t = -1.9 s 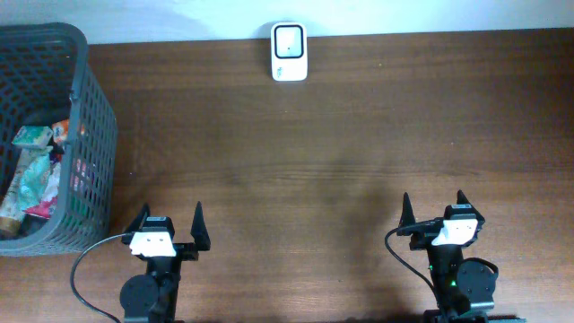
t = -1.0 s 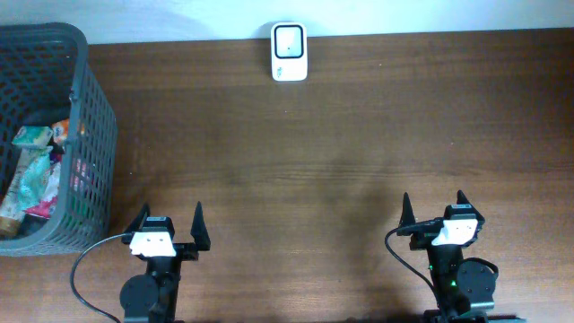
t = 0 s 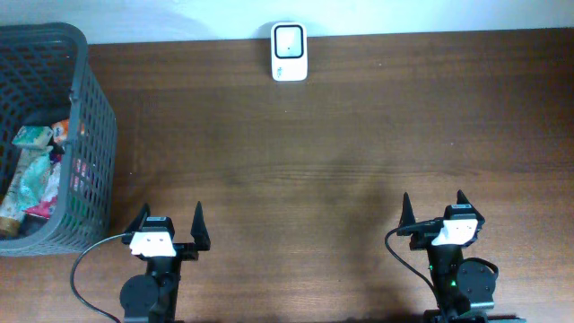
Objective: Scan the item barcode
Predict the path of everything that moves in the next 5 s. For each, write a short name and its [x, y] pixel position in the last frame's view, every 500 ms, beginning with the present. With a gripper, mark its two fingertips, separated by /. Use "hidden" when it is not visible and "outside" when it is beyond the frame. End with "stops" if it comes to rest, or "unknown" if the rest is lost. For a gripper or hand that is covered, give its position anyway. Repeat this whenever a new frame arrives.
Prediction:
teal wipes pouch: [34, 179] [34, 179] [34, 179] hidden [34, 179] [35, 180] [37, 180] hidden [109, 3] [212, 32] [243, 121]
robot's left gripper: [144, 208]/[193, 206] [139, 198]/[190, 198] [109, 137]/[186, 165] outside/[57, 8] outside [9, 182]/[50, 172] [30, 186]/[30, 186] outside outside [212, 7]/[212, 7] [230, 129]/[233, 129]

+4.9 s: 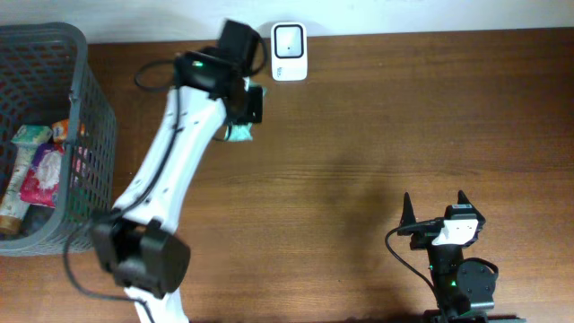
teal wipes pouch: [244, 112] [240, 158] [240, 158] [240, 158] [240, 158] [240, 158] [240, 158] [240, 158] [240, 158] [254, 161] [299, 148]
red and purple packet: [48, 176] [48, 176] [50, 176] [51, 176] [63, 144] [90, 64] [213, 86] [309, 124] [323, 126] [323, 126] [343, 128]
robot's left gripper: [236, 117]/[236, 117] [204, 84]/[238, 80] outside [22, 175]/[66, 155] [58, 176]/[58, 176] outside [256, 72]/[256, 72] [297, 114]/[323, 108] [216, 148]/[256, 150] [248, 150]/[248, 150] [295, 117]/[295, 117]

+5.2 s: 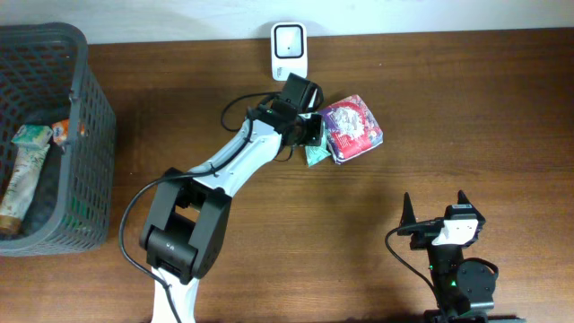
robot's left gripper: [310, 130]/[310, 130] [308, 119]/[308, 119] [301, 127]/[311, 127] [229, 44]/[276, 36] outside outside/[29, 112] [30, 128]/[72, 119] [12, 150]/[57, 144] outside/[39, 180] [6, 198]/[38, 199] [36, 182]/[37, 182]

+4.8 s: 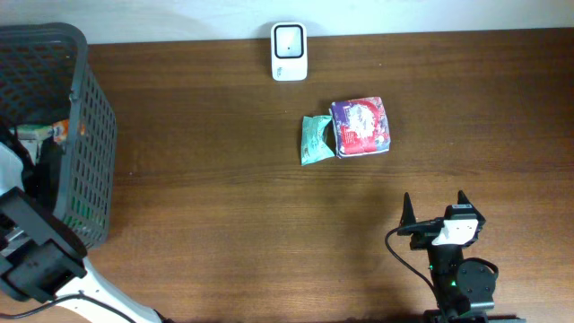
white tube with gold cap: hidden [25, 66] [157, 88] [266, 111] [282, 137] [288, 148] stops
small orange tissue pack: [67, 130] [67, 130] [67, 130] [67, 130] [67, 130] [67, 130] [67, 130] [67, 130] [69, 131] [66, 112] [88, 44]
robot's left gripper: [25, 200]/[25, 200] [12, 82]/[12, 82] [146, 50]/[147, 50] [271, 133]/[271, 133] [272, 152]/[312, 149] [97, 33]/[146, 6] [2, 129]/[31, 88] [56, 145]/[69, 107] [73, 137]/[75, 130] [54, 123]/[54, 123] [121, 33]/[121, 33]

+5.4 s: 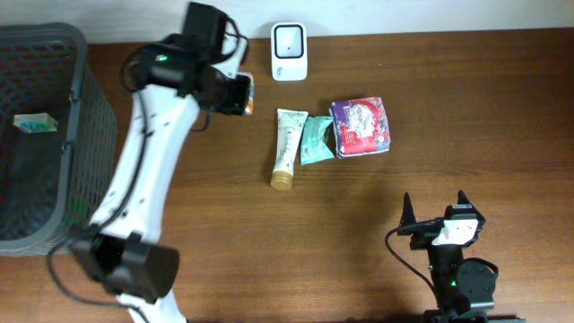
small orange tissue pack: [245, 93] [249, 131] [254, 155] stops
small green tissue pack: [35, 123] [35, 123] [35, 123] [35, 123] [35, 123] hidden [5, 74] [105, 66] [223, 106] [262, 141] [266, 144]
robot's left gripper: [233, 101]/[233, 101] [241, 142]/[259, 146] [121, 1]/outside outside [16, 142]/[29, 109] [33, 138]/[37, 128] [23, 117]/[24, 117] [60, 53]/[60, 53] [234, 119]/[235, 119] [247, 141]/[276, 142] [78, 44]/[127, 22]

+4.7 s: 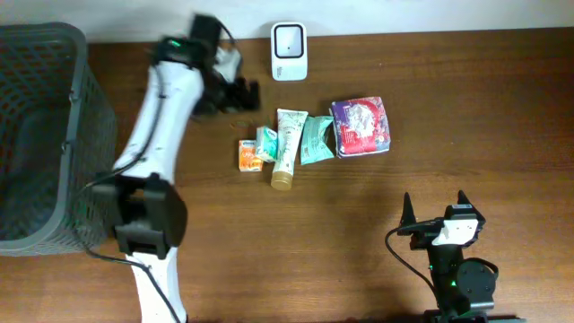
robot's left gripper: [216, 112]/[257, 108] [2, 87]/[41, 45] [10, 165]/[36, 119] [10, 226]/[26, 182] [48, 218]/[70, 178] [59, 229]/[80, 189] [71, 228]/[90, 188] [68, 219]/[84, 181] [77, 214]/[91, 174] [68, 211]/[80, 182] [74, 205]/[83, 181]

